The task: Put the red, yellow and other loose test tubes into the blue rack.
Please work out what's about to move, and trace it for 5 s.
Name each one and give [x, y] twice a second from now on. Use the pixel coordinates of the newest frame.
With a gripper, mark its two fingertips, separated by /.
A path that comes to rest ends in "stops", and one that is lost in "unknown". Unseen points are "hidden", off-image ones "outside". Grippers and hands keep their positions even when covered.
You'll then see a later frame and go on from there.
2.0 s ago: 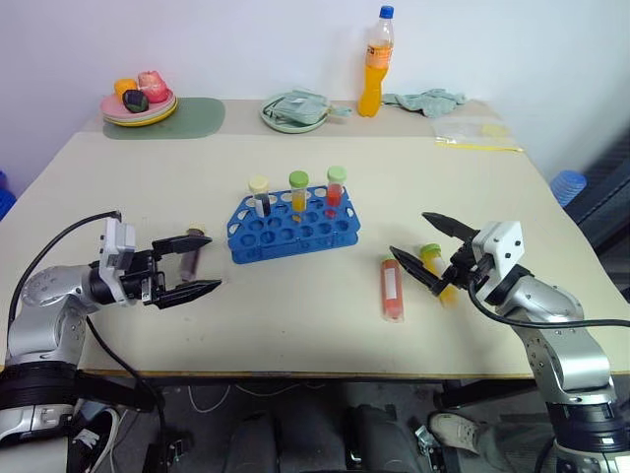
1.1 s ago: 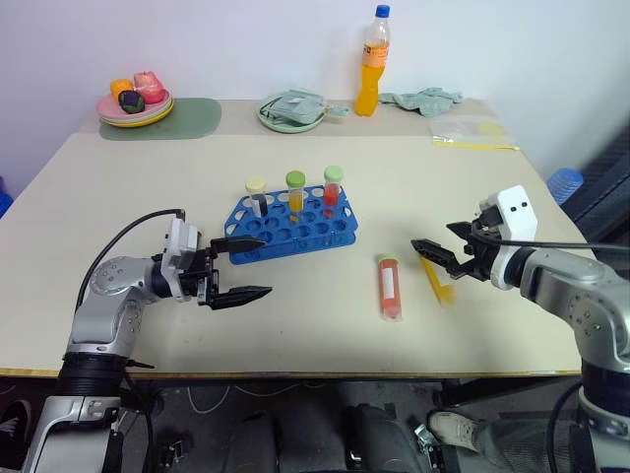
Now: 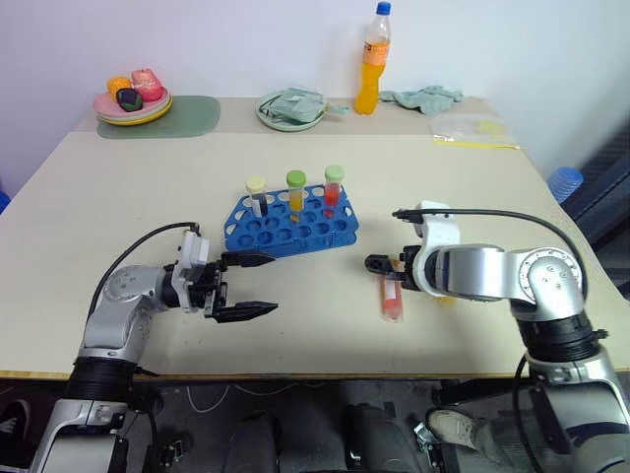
red test tube with green cap: [391, 288] [366, 286] [367, 286] [368, 287] [350, 277] [355, 190] [325, 189] [337, 192] [337, 200] [339, 206] [341, 212]
left gripper: [276, 259]/[279, 305] [279, 259]/[282, 306] [279, 261]/[284, 309] [280, 263]/[286, 311] [278, 258]/[283, 305] [262, 239]/[268, 286] [249, 235]/[256, 280] [244, 235]/[254, 280] [243, 236]/[253, 282] [247, 235]/[257, 280] [250, 233]/[262, 279]
right gripper: [384, 259]/[365, 262] [379, 270]/[367, 267] [373, 274]/[361, 275] [366, 278]/[355, 283] [345, 262]/[336, 272] [366, 177]/[341, 184] [333, 177]/[311, 184] [346, 180]/[326, 186] [352, 188]/[330, 194] [387, 189]/[358, 200] [423, 191]/[386, 206]

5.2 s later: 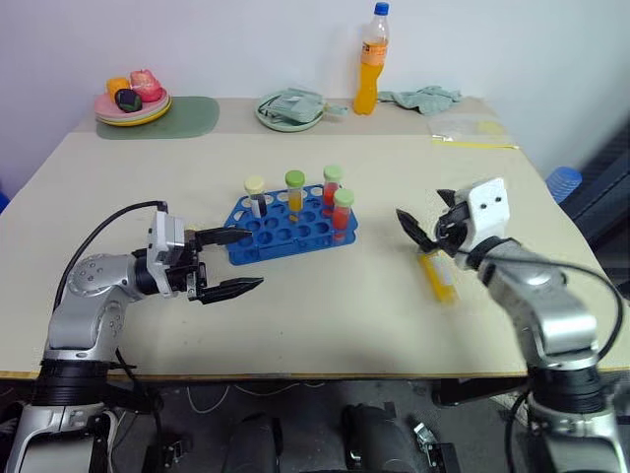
yellow test tube with green cap: [439, 274] [439, 273] [439, 271] [439, 269] [380, 235] [324, 211] [292, 202] [293, 209] [294, 212] [299, 217] [303, 222]
left gripper: [252, 233]/[264, 279] [263, 239]/[274, 285] [266, 245]/[279, 291] [269, 251]/[283, 297] [262, 247]/[276, 292] [253, 243]/[266, 288] [246, 241]/[259, 285] [246, 241]/[258, 285] [241, 239]/[256, 282] [223, 235]/[241, 275] [197, 231]/[219, 265]
right gripper: [437, 191]/[397, 209] [443, 212]/[414, 229] [439, 236]/[421, 250] [434, 259]/[428, 271] [381, 227]/[368, 237] [330, 203]/[312, 213] [300, 195]/[279, 205] [301, 203]/[282, 212] [307, 206]/[289, 219] [338, 215]/[315, 244] [365, 225]/[343, 271]

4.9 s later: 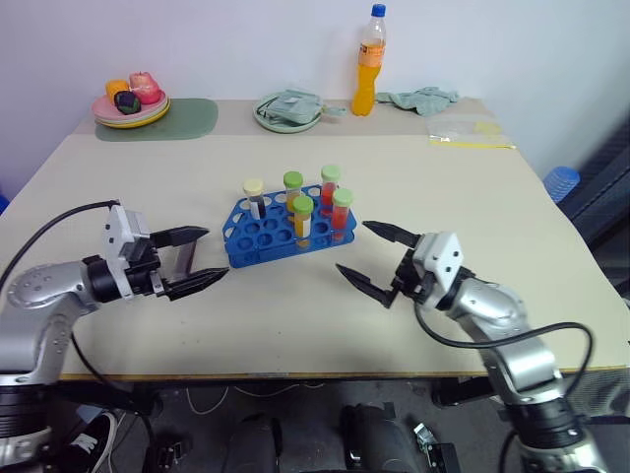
dark test tube with cream cap: [186, 253] [186, 253] [186, 253] [184, 250] [184, 228] [209, 179] [267, 208] [273, 215] [269, 219] [271, 227] [268, 232]
left gripper: [209, 231]/[229, 269] [186, 233]/[197, 250] [183, 235]/[189, 242] [189, 237]/[195, 246] [183, 226]/[190, 233] [203, 183]/[220, 195] [257, 206]/[271, 223] [265, 215]/[279, 230] [261, 221]/[278, 233] [251, 232]/[267, 249] [214, 238]/[230, 268]
right gripper: [362, 223]/[336, 264] [355, 227]/[335, 277] [348, 229]/[330, 281] [352, 229]/[331, 279] [357, 223]/[333, 270] [365, 205]/[337, 246] [367, 204]/[338, 245] [372, 201]/[341, 238] [373, 196]/[341, 233] [384, 201]/[353, 236] [415, 224]/[386, 256]

